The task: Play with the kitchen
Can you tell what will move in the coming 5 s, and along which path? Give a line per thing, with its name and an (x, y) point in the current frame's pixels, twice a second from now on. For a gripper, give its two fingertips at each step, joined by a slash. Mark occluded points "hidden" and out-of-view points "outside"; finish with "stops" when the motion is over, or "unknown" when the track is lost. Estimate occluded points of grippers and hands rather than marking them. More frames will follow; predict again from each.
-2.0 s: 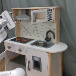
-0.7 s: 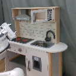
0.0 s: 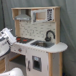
gripper: (12, 30)/(17, 36) (11, 35)/(16, 41) (12, 41)/(16, 46) (13, 44)/(17, 49) (16, 47)/(20, 53) (17, 48)/(21, 53) (17, 47)/(21, 53) (20, 49)/(22, 52) (21, 50)/(21, 50) (19, 48)/(22, 54) (19, 48)/(22, 54)

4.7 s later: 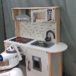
gripper: (19, 48)/(22, 54) (20, 50)/(21, 52) (20, 50)/(20, 50) (20, 50)/(20, 50) (20, 50)/(20, 50) (20, 50)/(20, 50) (20, 50)/(20, 50) (20, 50)/(20, 50) (20, 50)/(20, 50) (18, 50)/(22, 51) (15, 47)/(20, 50)

